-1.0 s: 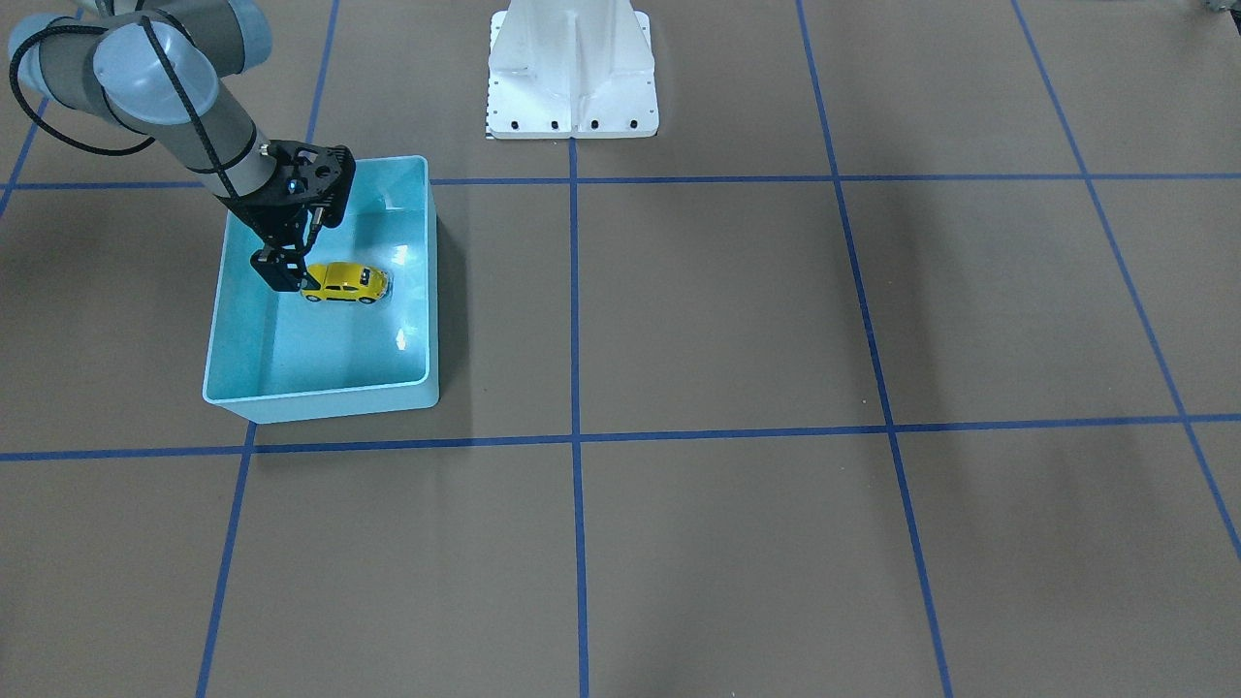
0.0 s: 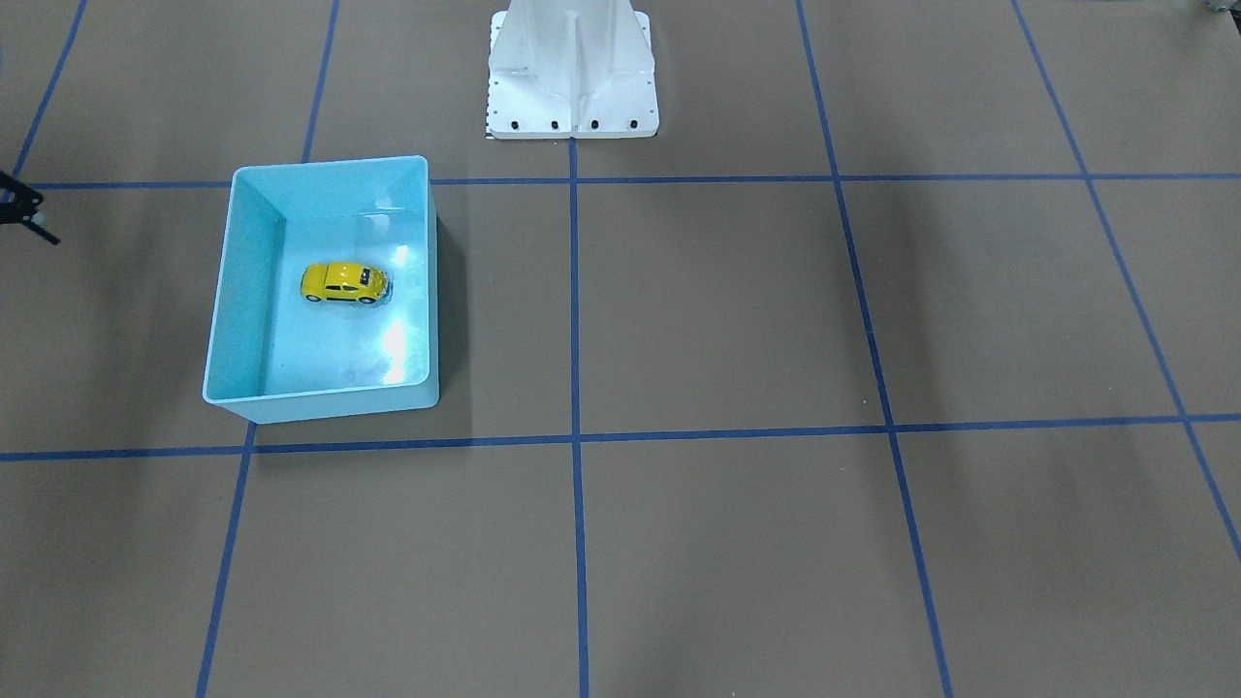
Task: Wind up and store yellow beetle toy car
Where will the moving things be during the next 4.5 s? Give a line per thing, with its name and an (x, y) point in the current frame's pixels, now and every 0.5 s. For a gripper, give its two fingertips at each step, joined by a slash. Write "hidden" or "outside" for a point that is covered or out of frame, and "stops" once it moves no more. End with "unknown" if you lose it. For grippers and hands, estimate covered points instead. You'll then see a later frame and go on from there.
robot's right gripper: (47, 244)/outside outside outside outside outside outside outside outside outside outside

